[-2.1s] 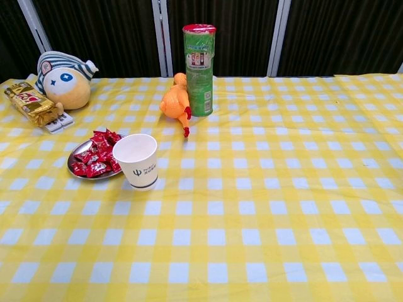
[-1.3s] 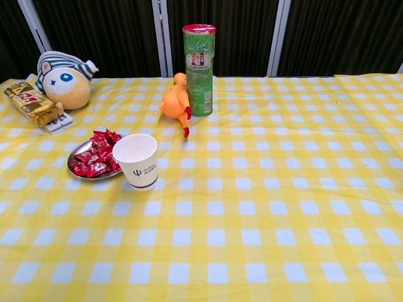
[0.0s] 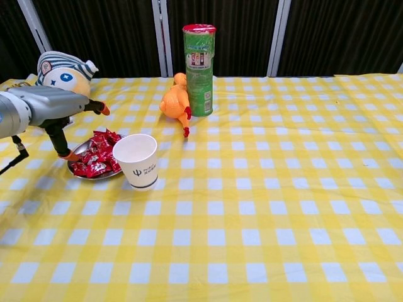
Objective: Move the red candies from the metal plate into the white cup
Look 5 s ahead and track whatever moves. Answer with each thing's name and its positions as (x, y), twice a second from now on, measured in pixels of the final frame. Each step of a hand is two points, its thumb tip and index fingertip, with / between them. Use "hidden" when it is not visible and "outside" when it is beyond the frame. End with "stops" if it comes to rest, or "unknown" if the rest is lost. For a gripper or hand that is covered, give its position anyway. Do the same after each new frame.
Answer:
red wrapped candy: (103, 138) (103, 140) (102, 145) (102, 143) (100, 137) (90, 122) (110, 126) hidden hidden hidden hidden
red wrapped candy: (112, 138) (112, 140) (110, 145) (108, 147) (107, 145) stops
red wrapped candy: (98, 147) (98, 147) (95, 149) (92, 152) (87, 155) stops
red wrapped candy: (88, 162) (88, 162) (85, 160) (79, 160) (76, 160) stops
left robot hand: (79, 158)/(108, 114) (86, 170)/(110, 135) (87, 172)/(109, 141) (93, 163)/(110, 141) (97, 146)/(106, 135) (89, 127)/(95, 118) (107, 131)/(114, 122) (124, 146)/(138, 128) (113, 141)/(133, 114) (98, 143)/(120, 114) (94, 162)/(118, 135)

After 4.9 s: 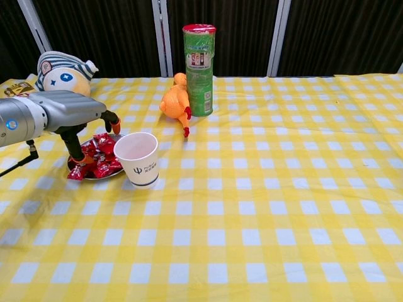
red wrapped candy: (107, 156) (108, 156) (108, 157) (104, 152) (99, 130) (117, 119) (135, 137) hidden hidden hidden hidden
red wrapped candy: (96, 159) (98, 159) (98, 155) (94, 145) (90, 120) (106, 107) (122, 117) (131, 134) (136, 157) stops
red wrapped candy: (86, 150) (89, 150) (89, 152) (87, 142) (81, 117) (96, 103) (112, 115) (122, 128) (138, 145) stops
red wrapped candy: (102, 167) (105, 167) (106, 164) (99, 153) (90, 129) (95, 146) (99, 157) stops
left robot hand: (93, 161)/(117, 133) (97, 168)/(125, 143) (96, 169)/(120, 151) (97, 156)/(109, 145) (94, 132)/(103, 122) (111, 120)/(120, 111) (126, 132)/(135, 125) (132, 143)/(143, 133) (130, 138)/(147, 123) (105, 128)/(132, 98) (50, 147)/(74, 120)

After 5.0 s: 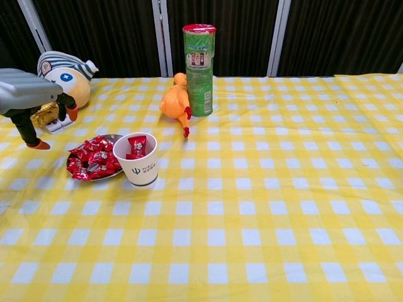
red wrapped candy: (103, 144) (103, 144) (105, 144) (108, 142) (108, 142) (108, 142) (108, 143) (107, 149) (107, 154) (105, 145) (106, 125)
red wrapped candy: (82, 154) (82, 154) (89, 156) (96, 156) (98, 155) (98, 155) (98, 156) (97, 156) (96, 156) (93, 144) (92, 123)
red wrapped candy: (99, 157) (99, 157) (100, 157) (104, 158) (105, 158) (105, 158) (105, 158) (105, 160) (106, 162) (105, 162) (103, 163)
left robot hand: (50, 147)/(74, 120) (54, 150)/(68, 140) (70, 157)/(83, 150) (82, 157)/(95, 149) (74, 151)/(94, 125) (80, 158)/(100, 127) (92, 163)/(112, 136) (94, 166)/(112, 146) (96, 158)/(105, 153) (96, 144)/(101, 140) (96, 122)/(100, 119)

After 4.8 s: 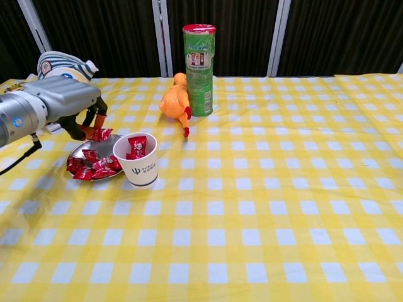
red wrapped candy: (103, 134) (111, 111) (135, 128) (145, 143) stops
red wrapped candy: (90, 132) (94, 110) (117, 125) (129, 144) (128, 152) stops
red wrapped candy: (75, 165) (75, 165) (75, 165) (75, 165) (75, 165) (75, 165) (76, 163) (79, 161) (82, 159) (88, 157) (93, 157)
left robot hand: (94, 131)/(98, 128) (100, 107)/(104, 105) (123, 123)/(127, 121) (133, 141)/(142, 132) (126, 133)/(140, 114) (89, 138)/(108, 109) (77, 167)/(97, 141) (82, 171)/(101, 143) (84, 172)/(102, 144) (85, 171)/(104, 148) (88, 166)/(102, 153)

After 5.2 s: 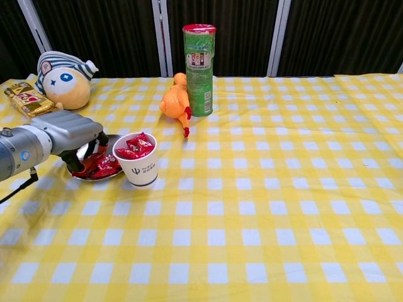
red wrapped candy: (95, 157) (92, 149) (93, 133) (112, 120) (135, 137) (133, 143) stops
red wrapped candy: (105, 162) (104, 161) (103, 161) (103, 161) (103, 161) (103, 161) (103, 161) (103, 161) (103, 162) (102, 161) (96, 143)
left robot hand: (90, 164)/(101, 155) (88, 153)/(97, 147) (89, 136)/(97, 130) (107, 124)/(116, 117) (130, 137)/(140, 126) (119, 133)/(134, 112) (83, 146)/(100, 122) (77, 165)/(91, 145) (86, 170)/(99, 154) (95, 169)/(105, 157) (94, 147)/(103, 138)

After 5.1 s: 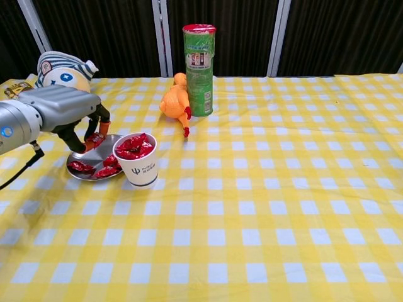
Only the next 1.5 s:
red wrapped candy: (95, 140) (116, 115) (130, 140) (137, 146)
left robot hand: (94, 143)/(103, 135) (112, 121)/(124, 111) (127, 147)/(138, 137) (131, 147)/(148, 130)

